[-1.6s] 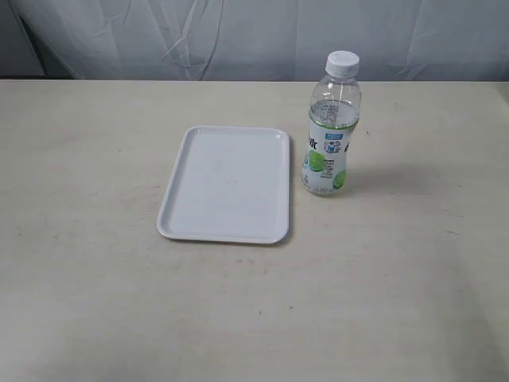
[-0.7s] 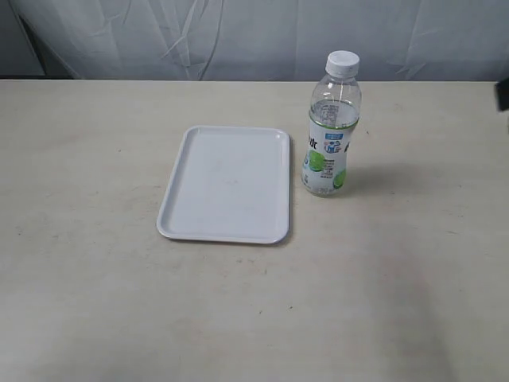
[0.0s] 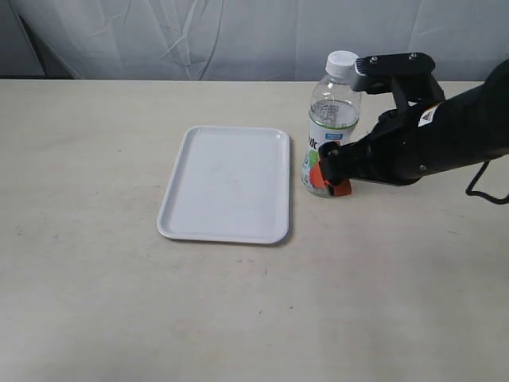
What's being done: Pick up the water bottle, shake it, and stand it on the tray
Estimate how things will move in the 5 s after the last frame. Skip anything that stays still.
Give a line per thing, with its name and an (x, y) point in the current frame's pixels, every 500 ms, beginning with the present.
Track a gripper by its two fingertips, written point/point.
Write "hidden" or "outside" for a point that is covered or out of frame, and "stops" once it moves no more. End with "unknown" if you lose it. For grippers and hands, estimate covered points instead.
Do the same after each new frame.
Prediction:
clear water bottle: (331, 129) (331, 129) (331, 129) (328, 124) (330, 123) (326, 117) (306, 97) (286, 126) (261, 124) (284, 101) (289, 86)
robot's right gripper: (314, 179)/(381, 161) (307, 144)/(372, 132) (302, 149)/(363, 137) (295, 141)/(354, 130) (306, 149)/(341, 143) (305, 152)/(340, 146) (254, 131)/(294, 117) (227, 198)/(266, 178) (244, 149)/(285, 130) (242, 170)/(281, 140) (253, 97)/(302, 76)

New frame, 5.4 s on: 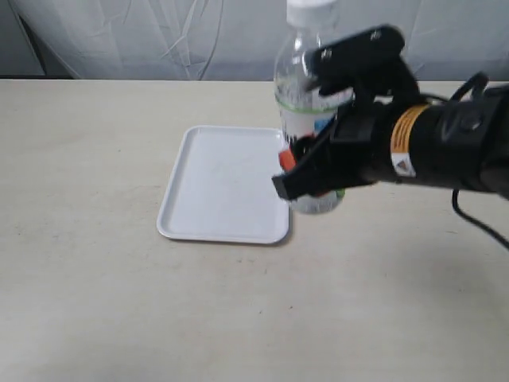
clear water bottle: (313, 111) (333, 113) (330, 146) (289, 161) (321, 92) (313, 99) (305, 107) (302, 103) (303, 82) (301, 61) (298, 82)
robot's right gripper: (284, 164)/(328, 139) (303, 162)/(349, 136) (297, 192)/(342, 171) (258, 200)/(303, 178) (282, 139)/(330, 119) (272, 134)/(321, 109) (300, 126)/(350, 111) (279, 151)/(326, 132) (261, 185)/(306, 164) (278, 205)/(323, 186) (267, 211)/(311, 193)

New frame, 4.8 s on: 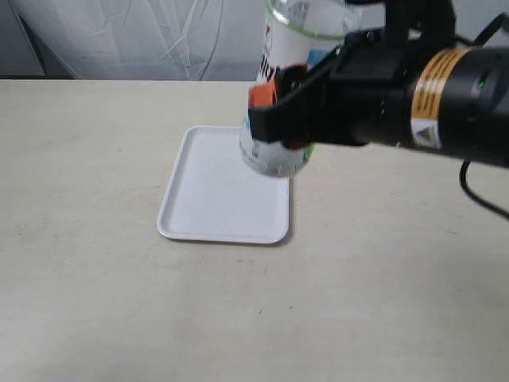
clear water bottle: (301, 41) (294, 142) (294, 141) (289, 104) (285, 102) (281, 96) (249, 57) (224, 97) (216, 124) (222, 130) (226, 129)
robot's right gripper: (251, 106)/(304, 89) (235, 133)/(286, 117) (263, 128)/(312, 107) (266, 154)/(313, 135) (230, 158)/(275, 127) (275, 154)/(322, 137) (222, 174)/(267, 143) (207, 141)/(241, 118) (199, 150)/(229, 127) (206, 158)/(237, 138) (209, 158)/(240, 140)

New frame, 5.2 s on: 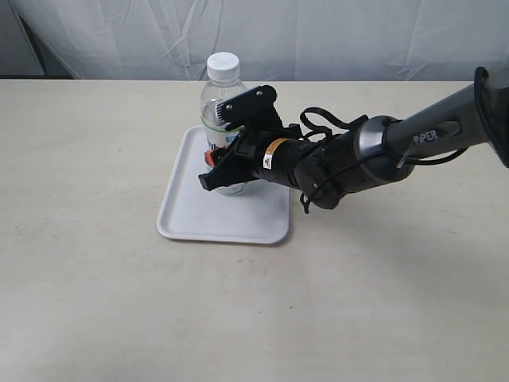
robot's right gripper: (210, 159)/(241, 141) (215, 172)/(251, 152) (227, 181)/(264, 161) (281, 204)/(282, 204) (327, 193)/(327, 193) (370, 211)/(370, 211) (377, 133)/(378, 132) outside outside stops

